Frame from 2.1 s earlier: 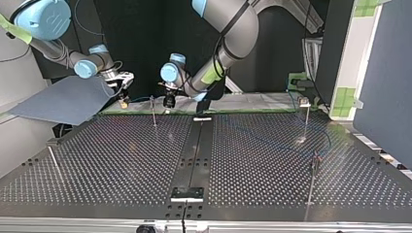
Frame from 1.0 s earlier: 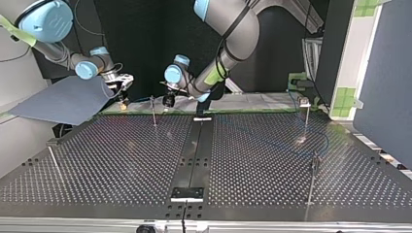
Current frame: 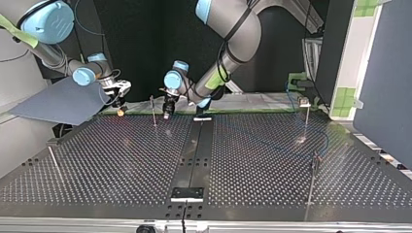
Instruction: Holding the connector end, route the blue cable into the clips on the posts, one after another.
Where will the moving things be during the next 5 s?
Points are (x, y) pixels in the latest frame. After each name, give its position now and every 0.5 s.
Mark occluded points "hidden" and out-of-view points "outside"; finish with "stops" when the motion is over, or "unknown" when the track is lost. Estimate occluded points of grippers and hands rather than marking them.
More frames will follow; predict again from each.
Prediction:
robot's left gripper: (166, 119) (168, 118) (168, 116) (168, 111) (162, 107) (162, 96) (157, 96) (152, 96) stops

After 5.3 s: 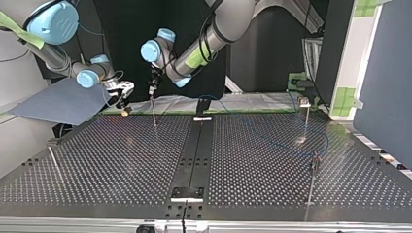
robot's left gripper: (153, 92) (148, 93) (147, 96) (153, 93) (161, 89) (174, 92) (191, 101) (200, 88) (209, 72) (222, 55) (236, 37)
robot's right gripper: (129, 113) (129, 113) (129, 113) (130, 113) (131, 113) (131, 113) (131, 113) (131, 114) (126, 113) (119, 117) (107, 123)

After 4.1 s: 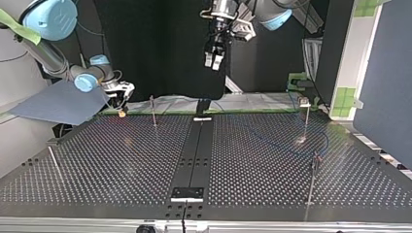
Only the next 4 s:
blue cable: (246, 129) (243, 129) (240, 130) stops
robot's left gripper: (212, 68) (225, 51) (238, 33) stops
robot's right gripper: (125, 114) (117, 117) (106, 127) (103, 133) stops

